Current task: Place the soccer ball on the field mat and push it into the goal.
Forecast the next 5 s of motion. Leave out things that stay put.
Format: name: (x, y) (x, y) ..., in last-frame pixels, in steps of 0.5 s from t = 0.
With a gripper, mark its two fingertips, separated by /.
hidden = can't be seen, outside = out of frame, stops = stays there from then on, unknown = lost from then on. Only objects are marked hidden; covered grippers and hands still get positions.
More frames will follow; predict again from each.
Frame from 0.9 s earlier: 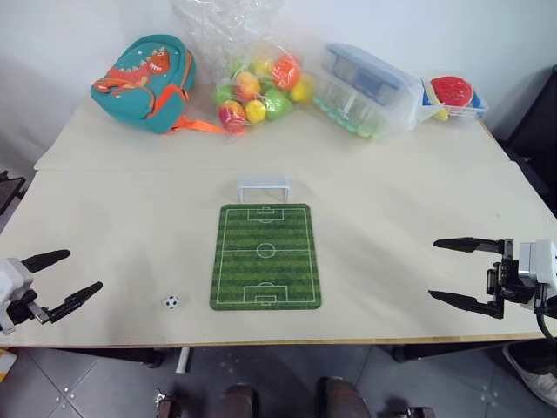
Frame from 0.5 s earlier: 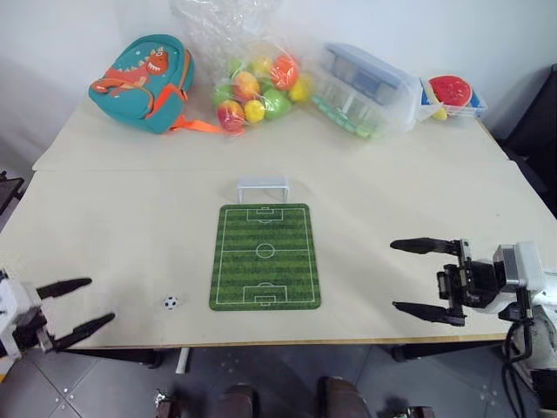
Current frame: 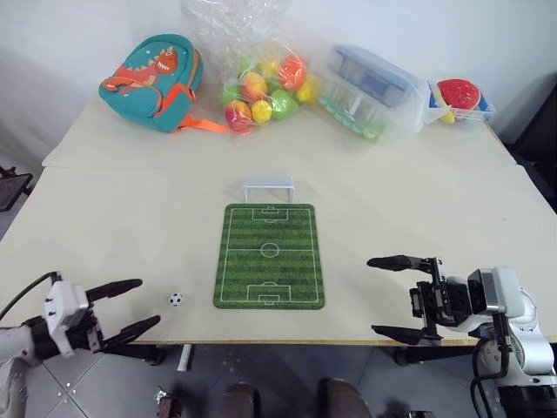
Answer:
small black and white soccer ball: (176, 300) (173, 300) (189, 291) (263, 266) (263, 283) (263, 290) (263, 290) (263, 290) (265, 290) (266, 290) (267, 225)
left gripper: (143, 282)/(160, 318) (181, 286)/(191, 310) (202, 284)/(207, 296) (278, 259)/(279, 275) (277, 277)/(279, 292) (274, 278)/(276, 298) (267, 264)/(268, 297) (243, 259)/(243, 304) (258, 287)/(259, 311) (272, 300)/(273, 306) (234, 270)/(235, 276)
right gripper: (366, 263)/(372, 327) (376, 269)/(376, 327) (397, 277)/(394, 330) (428, 289)/(424, 345) (396, 283)/(396, 344) (389, 277)/(388, 336) (396, 278)/(396, 337) (407, 276)/(406, 334) (414, 276)/(412, 331) (419, 283)/(416, 337) (416, 254)/(397, 298)

